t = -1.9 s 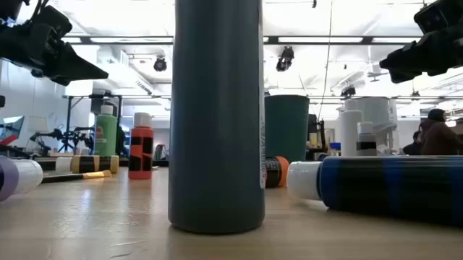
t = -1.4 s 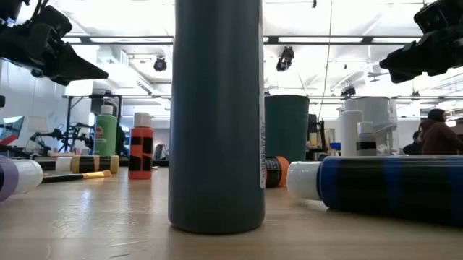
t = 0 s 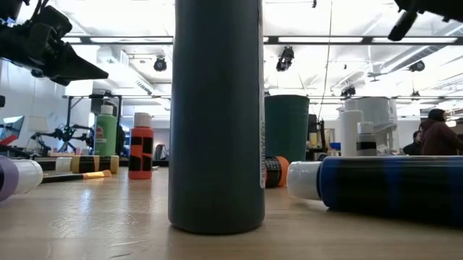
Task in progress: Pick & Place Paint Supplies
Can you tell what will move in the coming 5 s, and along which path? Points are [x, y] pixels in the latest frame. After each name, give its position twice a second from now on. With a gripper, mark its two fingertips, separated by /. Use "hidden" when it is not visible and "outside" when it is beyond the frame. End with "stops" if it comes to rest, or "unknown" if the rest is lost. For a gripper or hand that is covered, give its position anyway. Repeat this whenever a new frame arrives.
robot's right gripper: outside outside outside [371, 10]/[371, 11] [371, 3]/[369, 14] [370, 2]/[369, 17] [376, 2]/[375, 19] [376, 4]/[375, 18] [376, 4]/[375, 18] [376, 4]/[375, 18] [376, 9]/[373, 22]

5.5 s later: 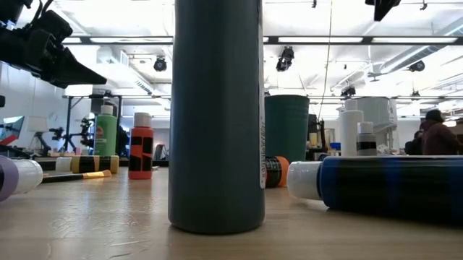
robot's right gripper: [384, 5]/[378, 20] [408, 24]/[400, 38] [437, 68]/[412, 75] [451, 110]/[429, 114] [461, 133]/[439, 136] outside/[449, 150] [462, 157]/[444, 158] [459, 162]/[443, 161] [456, 164]/[442, 163] outside/[450, 175] outside/[454, 177]

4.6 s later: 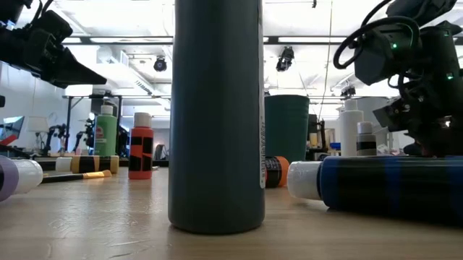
thin black paintbrush: hidden hidden hidden hidden [410, 147] [404, 139] [395, 117] [391, 96] [382, 88] [370, 75] [349, 64]
robot's right gripper: outside/[448, 176] outside/[455, 177] outside outside [446, 131]/[446, 131] [438, 111]/[438, 111] [404, 75]/[404, 75] [387, 48]/[387, 48] [385, 45]/[385, 46] [377, 34]/[377, 34] [350, 16]/[350, 16]

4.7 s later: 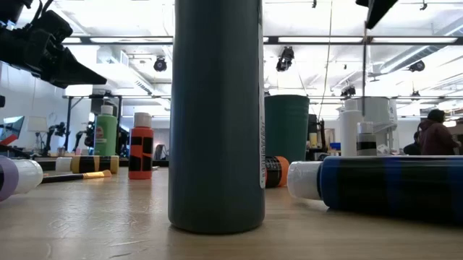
thin black paintbrush: [365, 69] [339, 61] [314, 53] [289, 45] [289, 70] [289, 95] [289, 121] hidden hidden hidden hidden
robot's right gripper: [367, 29]/[367, 29] [336, 7]/[336, 7] outside [288, 6]/[288, 6] [287, 41]/[287, 41] [291, 76]/[291, 76] [294, 92]/[294, 92] [296, 90]/[294, 91] [314, 59]/[311, 65] [369, 49]/[368, 55] [411, 83]/[420, 89]

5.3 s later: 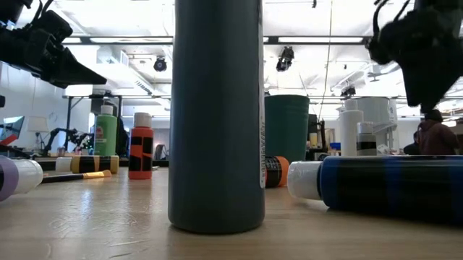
paintbrush with orange bristles: hidden hidden hidden hidden hidden hidden [427, 120] [346, 56] [297, 19] [273, 38] [272, 69]
robot's right gripper: [411, 107]/[425, 114] [414, 142]/[433, 145] [419, 167]/[435, 167] [424, 182]/[439, 182] [430, 183]/[435, 183] [429, 174]/[429, 174] [373, 107]/[373, 107] [313, 30]/[313, 30] outside outside [259, 25]/[259, 25]

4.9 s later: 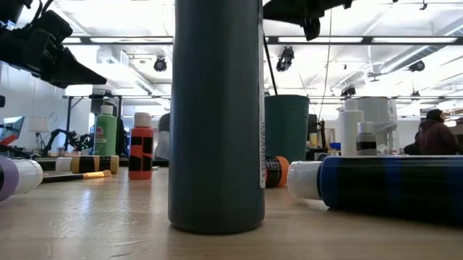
paintbrush with orange bristles: [271, 66] [276, 81] [276, 87] [277, 108] [281, 120] [285, 123] stops
green cup: [284, 133] [284, 133] [284, 133] [284, 133] [290, 133] [297, 132] stops
robot's right gripper: [257, 17]/[257, 17] [261, 37]/[261, 37] [263, 45]/[263, 45] [254, 69]/[254, 69] [261, 84]/[261, 84] [261, 85]/[261, 85] [261, 77]/[262, 81] [269, 35]/[271, 44] [290, 11]/[291, 16] outside outside

